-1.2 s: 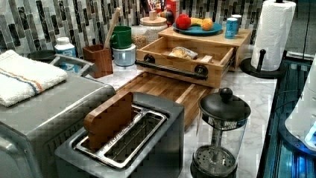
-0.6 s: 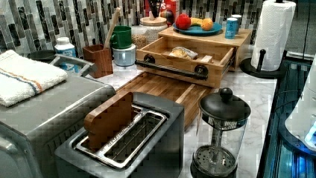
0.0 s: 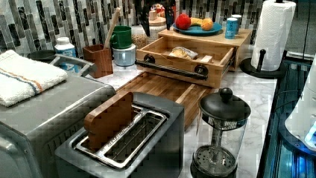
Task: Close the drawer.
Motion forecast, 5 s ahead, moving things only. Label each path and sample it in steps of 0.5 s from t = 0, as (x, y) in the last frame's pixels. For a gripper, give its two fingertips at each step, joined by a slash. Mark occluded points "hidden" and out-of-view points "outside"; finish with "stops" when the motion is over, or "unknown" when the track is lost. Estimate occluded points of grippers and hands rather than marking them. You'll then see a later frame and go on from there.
wooden drawer with black handle: (184, 61) (184, 61) (184, 61) (184, 61) (184, 61) (185, 60) (187, 58) (191, 55) (196, 52) stops
black robot gripper: (148, 36)/(169, 28) (153, 52)/(161, 47) (153, 60)/(157, 56) (157, 72)/(159, 69) (164, 86)/(165, 83) (165, 77)/(167, 75) (169, 72)/(170, 70) (176, 66)/(177, 64) (185, 59)/(186, 57) (187, 57)/(188, 55) (187, 57)/(188, 55)

